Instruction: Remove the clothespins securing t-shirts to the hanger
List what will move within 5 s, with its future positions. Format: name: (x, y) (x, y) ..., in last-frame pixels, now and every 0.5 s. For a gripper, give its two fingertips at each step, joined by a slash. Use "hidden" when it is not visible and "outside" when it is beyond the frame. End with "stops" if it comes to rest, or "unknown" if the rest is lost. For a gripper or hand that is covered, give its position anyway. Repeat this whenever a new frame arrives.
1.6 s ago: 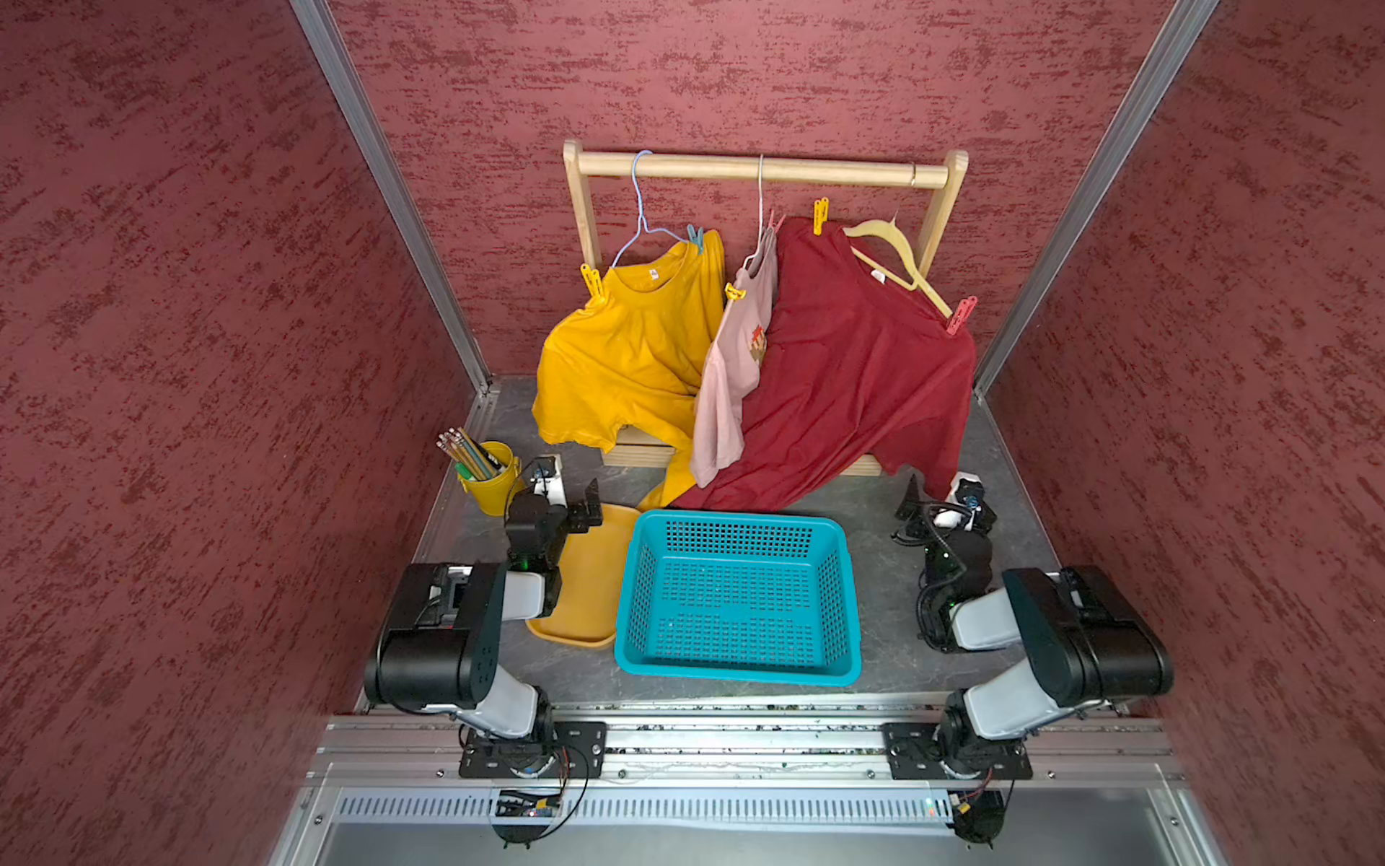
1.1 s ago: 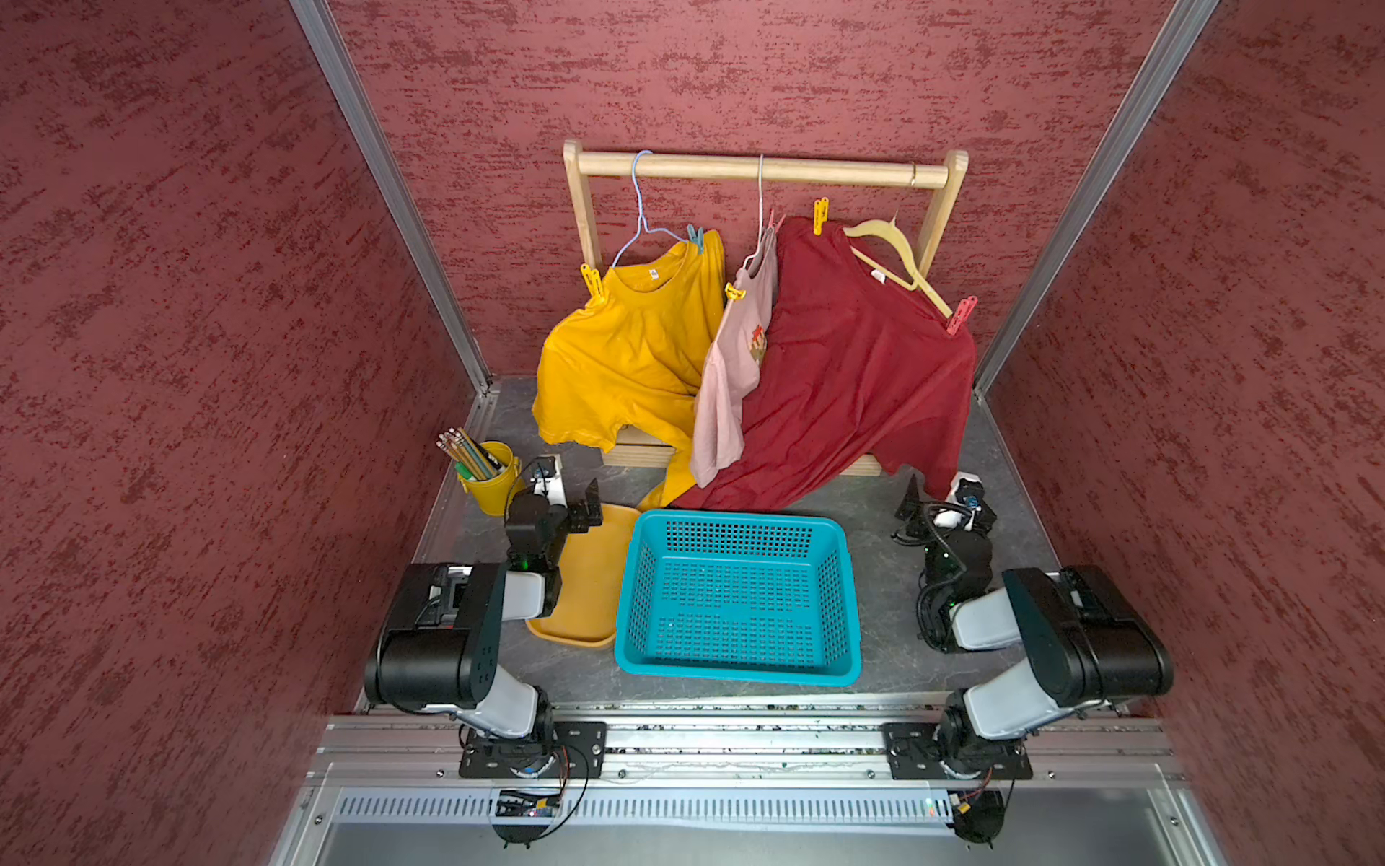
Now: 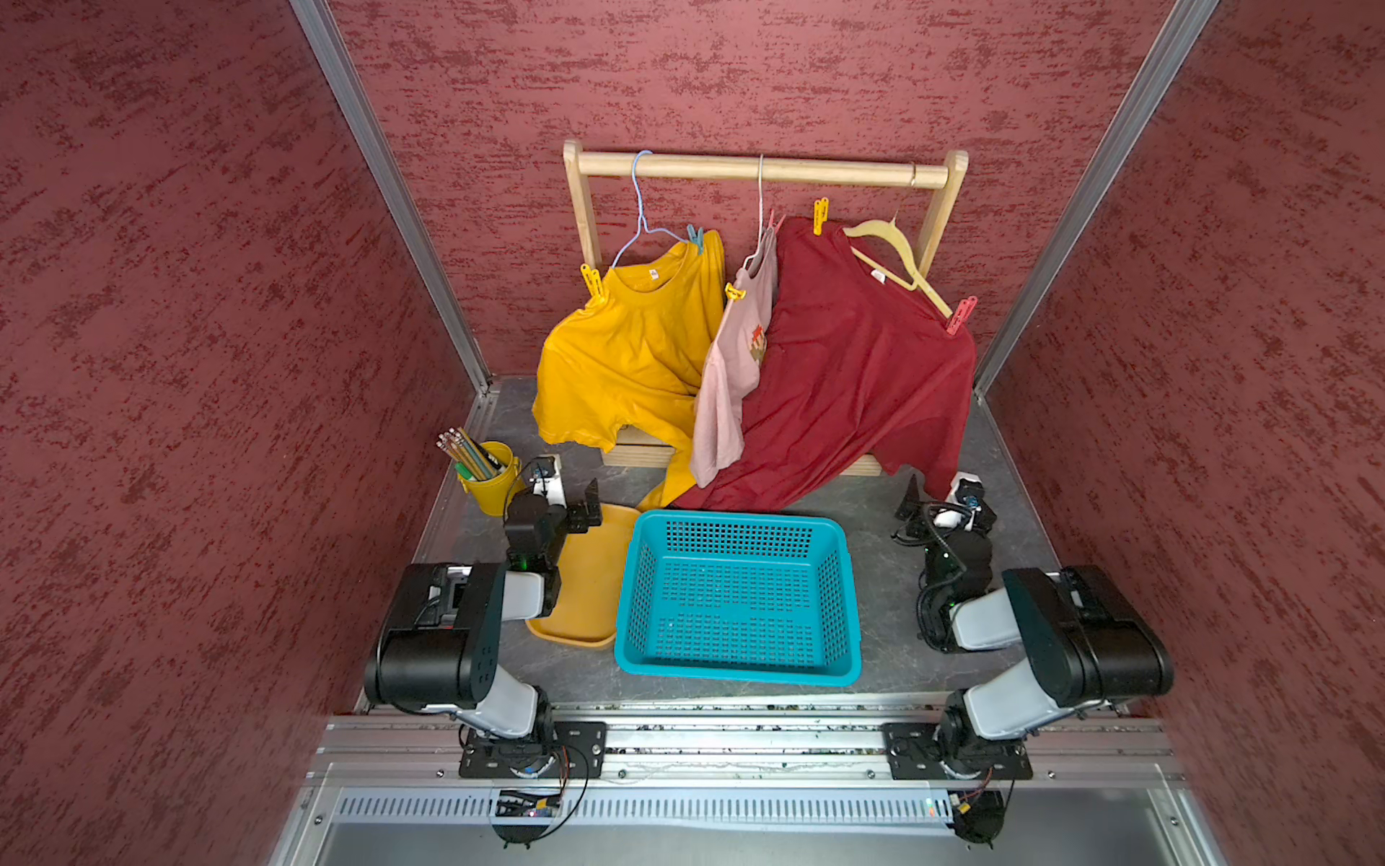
pink printed t-shirt: (734, 364) (734, 364) (734, 364) (734, 364) (734, 364) (735, 359) (737, 347) (726, 340) (709, 344) (705, 359) (700, 366)
white wire hanger: (757, 234) (757, 234) (757, 234) (757, 234) (757, 234) (759, 236) (759, 234) (746, 221) (725, 221) (719, 240) (724, 234)
yellow clothespin: (734, 292) (734, 292) (734, 292) (734, 292) (734, 292) (730, 289) (722, 278) (710, 266) (687, 269) (671, 288) (661, 281)
red clothespin: (775, 221) (775, 221) (775, 221) (775, 221) (775, 221) (788, 218) (805, 215) (792, 216) (770, 223) (768, 242) (788, 247)
robot's left gripper: (544, 482)/(595, 481) (533, 469)/(588, 466) (518, 459)/(576, 448) (639, 454)/(687, 472) (678, 377)/(716, 392) (713, 338)/(730, 343) (719, 327)/(719, 327) (697, 298)/(697, 299) (680, 318)/(680, 318) (653, 336)/(654, 336) (645, 337)/(646, 337)
robot's right gripper: (918, 477)/(972, 490) (924, 473)/(979, 487) (956, 389)/(1014, 409) (924, 331)/(979, 336) (865, 333)/(909, 332) (801, 384)/(840, 381) (801, 388)/(841, 384) (801, 390)/(841, 386) (797, 387)/(838, 384) (794, 386)/(836, 384) (804, 364)/(847, 360)

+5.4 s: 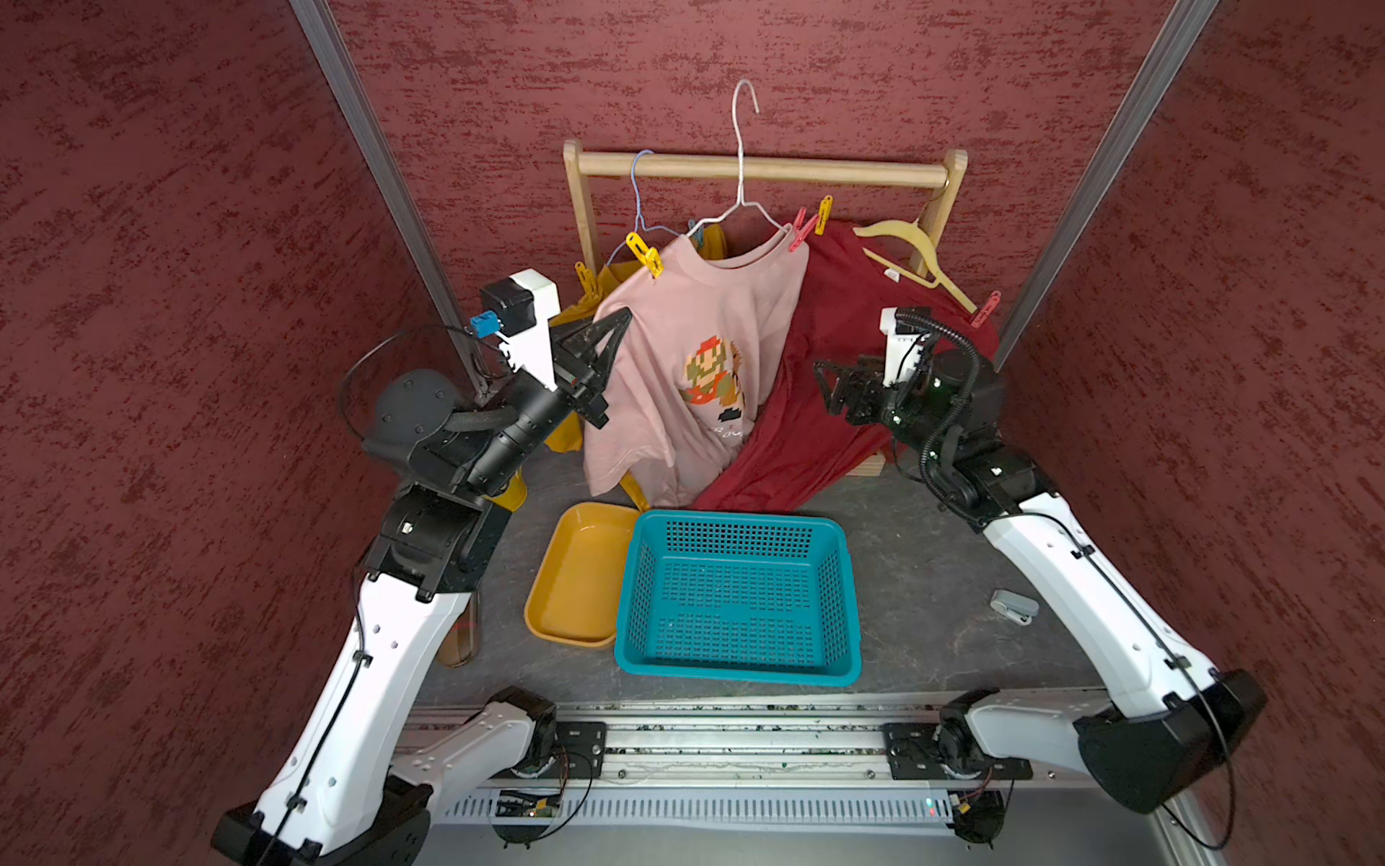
pink printed t-shirt: (692, 362) (692, 314) (692, 303) (725, 338) (721, 332) (730, 388) (741, 426) (758, 441) (758, 512) (757, 526) (755, 533)
white wire hanger: (725, 204) (716, 123) (725, 89) (757, 115) (757, 98) (758, 154) (762, 216) (784, 273) (782, 386) (783, 410) (777, 424)
yellow clothespin: (645, 255) (599, 167) (582, 117) (608, 136) (547, 124) (595, 179) (644, 228) (659, 274) (684, 374) (694, 395) (694, 414)
red clothespin: (801, 229) (822, 130) (870, 95) (933, 141) (979, 100) (932, 180) (888, 266) (924, 331) (904, 441) (898, 462) (887, 465)
robot's left gripper: (623, 309)/(623, 309) (582, 240)/(582, 240) (560, 207)/(560, 207) (579, 225)/(580, 225) (532, 227)/(532, 227) (606, 287)/(607, 287) (607, 234)/(607, 234) (627, 320)/(627, 320) (653, 414)/(653, 414) (661, 430)/(661, 430) (661, 435)/(662, 440)
robot's right gripper: (818, 363)/(859, 359) (831, 365)/(872, 362) (843, 395)/(886, 393) (867, 414)/(913, 414) (882, 424)/(930, 424) (893, 431)/(941, 431) (905, 424)/(955, 426) (951, 371)/(1004, 368) (874, 347)/(913, 333) (817, 371)/(838, 364) (804, 371)/(805, 370)

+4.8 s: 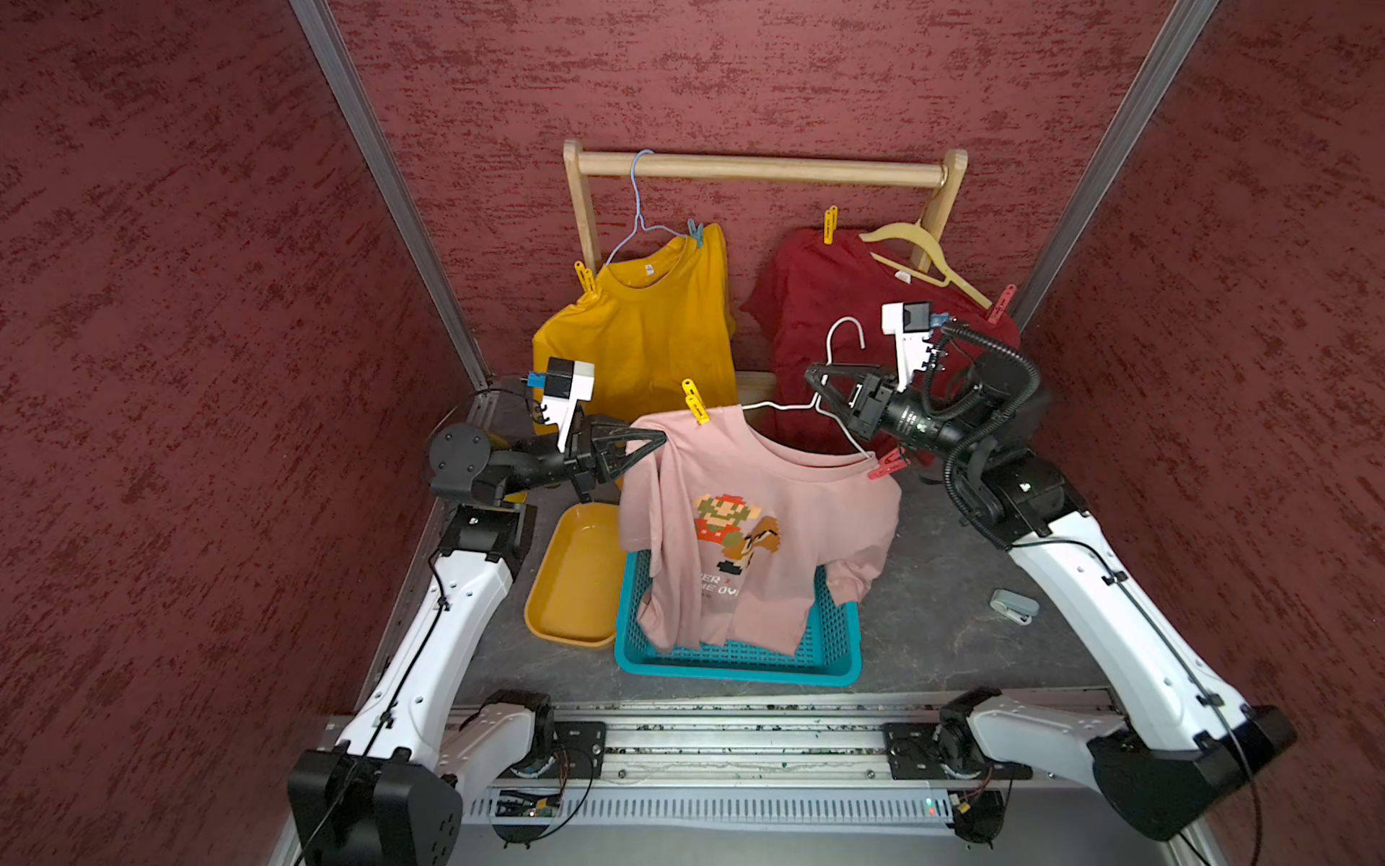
pink printed t-shirt: (755, 528) (755, 541) (755, 554) (756, 562) (757, 568) (755, 569) (753, 569) (760, 560) (781, 537) (780, 540) (764, 546)
white wire hanger: (779, 416) (775, 436) (770, 457) (766, 473) (762, 487) (761, 489) (760, 487) (768, 469) (804, 438) (796, 442) (773, 449)
yellow clothespin: (695, 401) (692, 433) (689, 465) (685, 491) (679, 513) (681, 523) (677, 527) (640, 524) (585, 545) (591, 573) (593, 585)
robot's left gripper: (663, 435)/(663, 435) (633, 437)/(652, 480) (625, 469)/(645, 510) (668, 488)/(684, 538) (667, 486)/(684, 533) (674, 506)/(683, 534) (673, 522)/(674, 523) (628, 502)/(629, 503) (573, 542)/(575, 542) (550, 548)/(581, 536) (552, 469)/(586, 470)
robot's right gripper: (807, 370)/(810, 368) (796, 387)/(797, 387) (782, 422)/(783, 421) (766, 442)/(767, 440) (760, 451)/(761, 450) (760, 453)/(760, 451) (754, 451)/(755, 449) (780, 425)/(782, 424) (817, 398)/(818, 397) (810, 399)/(812, 398) (766, 399)/(768, 398)

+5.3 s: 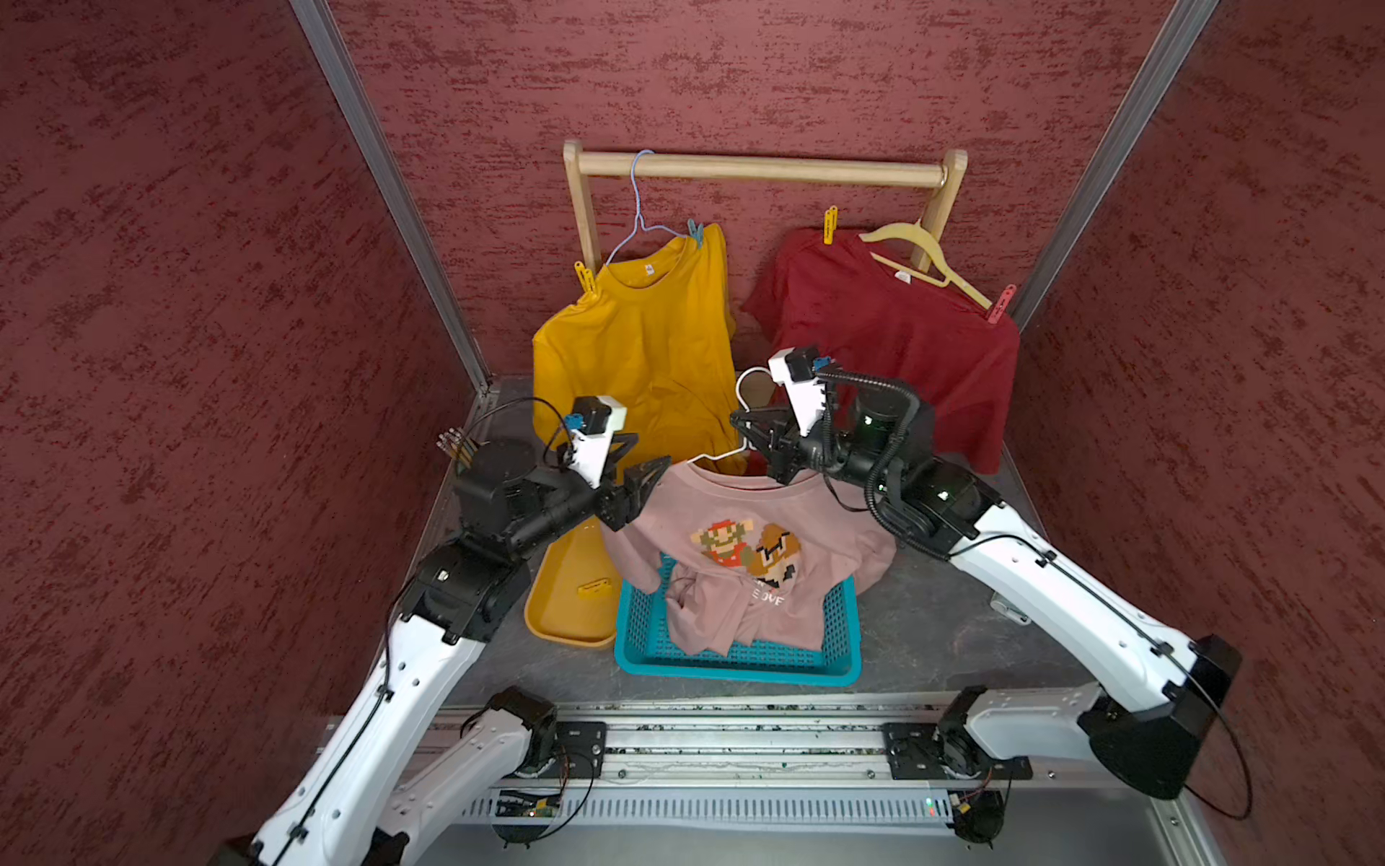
pink printed t-shirt: (749, 550) (749, 559) (723, 552) (703, 561) (703, 567) (703, 569) (711, 570) (730, 579) (751, 608) stops
white wire hanger: (753, 455) (751, 464) (703, 444) (692, 457) (697, 465) (699, 468) (708, 471) (729, 487) (747, 548) stops
red clothespin: hidden hidden (796, 437) (792, 470) (799, 476) (796, 494) (806, 491) (826, 473) (818, 481) (791, 502) (755, 512)
robot's left gripper: (643, 437)/(671, 459) (726, 459)/(732, 467) (678, 460)/(678, 460) (661, 480)/(661, 481) (662, 488)/(662, 489) (663, 490)/(663, 491) (664, 485)/(664, 486) (713, 502)/(713, 503) (724, 537)/(734, 557) (697, 491)/(717, 515) (730, 504)/(754, 528)
robot's right gripper: (731, 417)/(732, 416) (726, 427)/(727, 426) (750, 432)/(777, 397) (786, 452)/(807, 412) (795, 484)/(800, 451) (793, 480)/(792, 468) (794, 471)/(794, 466) (831, 443)/(833, 438) (814, 460)/(817, 457) (786, 481)/(787, 481) (748, 496)/(750, 496)

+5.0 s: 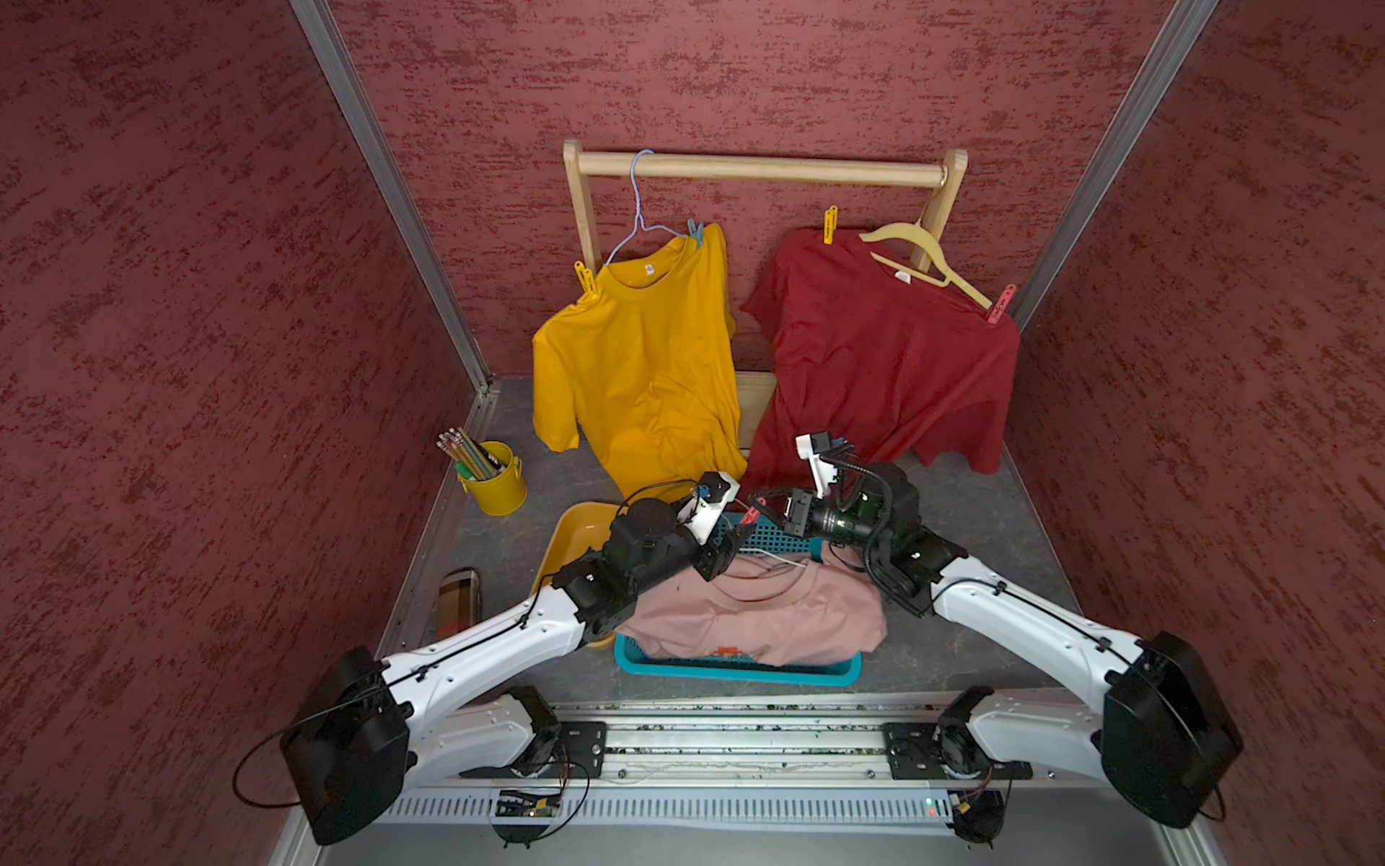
pink printed t-shirt: (751, 608) (751, 608) (751, 608) (753, 607) (755, 604) (757, 601) (757, 583) (757, 576) (751, 571) stops
white wire hanger: (747, 556) (747, 556) (747, 556) (749, 553) (752, 548) (756, 541) (773, 499) (777, 482) (766, 483) (746, 482) (744, 495)
red clothespin: (753, 513) (708, 505) (645, 497) (615, 517) (602, 552) (591, 585) (591, 585) hidden (591, 585) stops
robot's left gripper: (730, 502)/(753, 525) (744, 509)/(753, 518) (685, 494)/(690, 496) (566, 557)/(579, 550) (575, 551)/(604, 538) (579, 532)/(609, 523) (656, 499)/(681, 526) (716, 500)/(734, 533) (696, 514)/(696, 514) (680, 532)/(680, 532) (679, 544)/(679, 544)
robot's right gripper: (748, 497)/(749, 496) (736, 500)/(738, 500) (734, 479)/(753, 480) (725, 505)/(743, 506) (716, 530)/(736, 530) (717, 522)/(718, 521) (749, 456)/(750, 455) (752, 440)/(754, 439) (782, 440)/(812, 412) (849, 472)/(888, 435) (844, 483)/(878, 445)

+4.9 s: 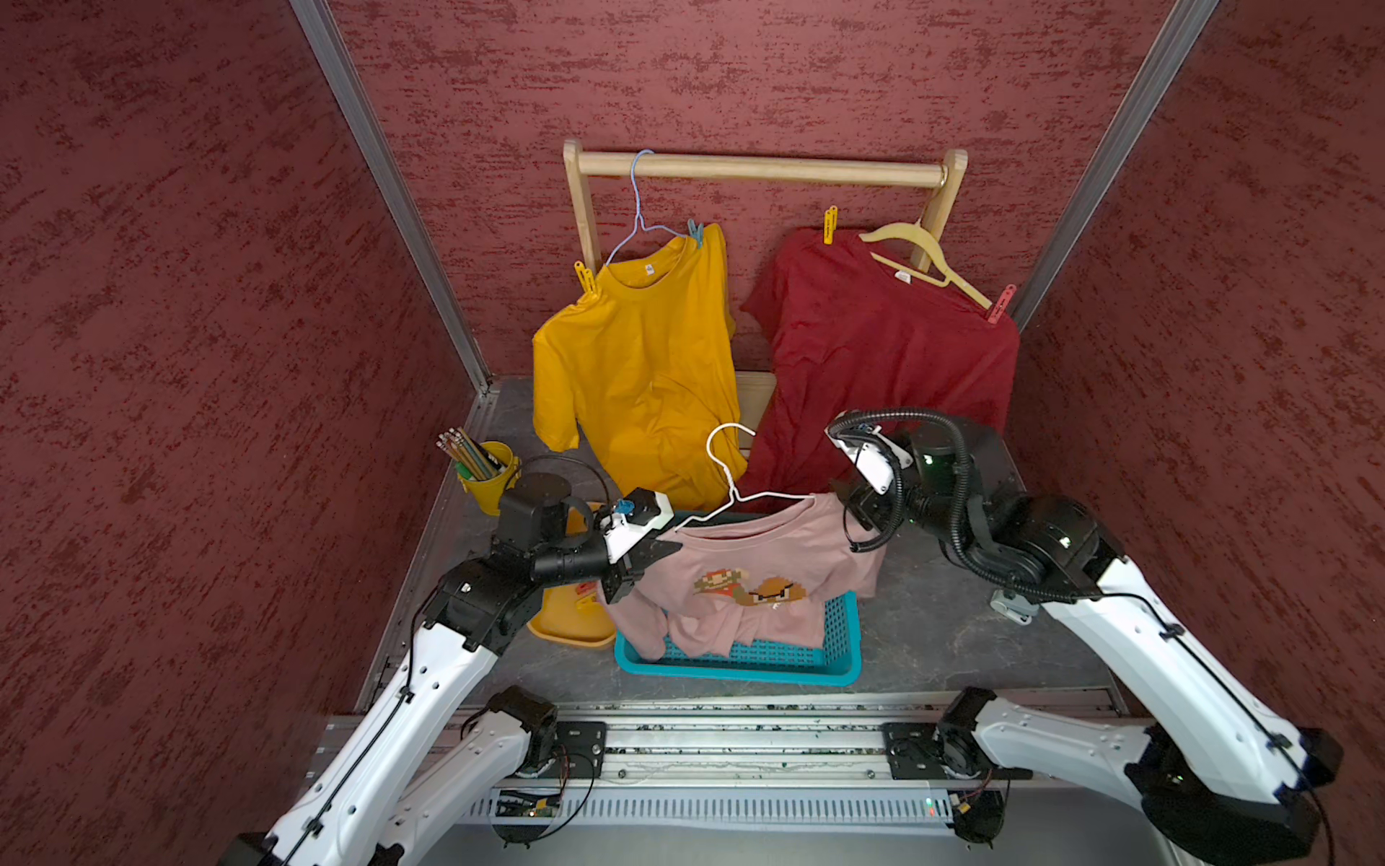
pink printed t-shirt: (744, 574) (742, 574) (744, 574) (745, 575) (760, 574) (766, 574) (779, 572) (775, 576) (778, 572) (792, 559) (792, 556)
white wire hanger: (744, 496) (742, 494) (744, 498) (744, 490) (755, 487) (760, 481) (788, 474) (785, 482) (789, 480) (803, 461) (811, 457)
robot's left gripper: (679, 544)/(679, 544) (679, 542)/(679, 542) (681, 545)/(681, 545) (680, 540)/(680, 541) (696, 541)/(696, 542) (700, 519)/(705, 535) (694, 502)/(706, 532) (681, 518)/(694, 549) (655, 509)/(678, 541) (653, 493)/(674, 519) (664, 499)/(664, 499)
robot's right gripper: (834, 481)/(866, 444) (851, 491)/(885, 452) (822, 502)/(840, 474) (812, 505)/(817, 496) (766, 496)/(770, 485) (765, 490)/(766, 487) (800, 486)/(801, 483) (794, 500)/(795, 497) (819, 486)/(821, 484) (822, 484)/(823, 482) (840, 479)/(841, 476)

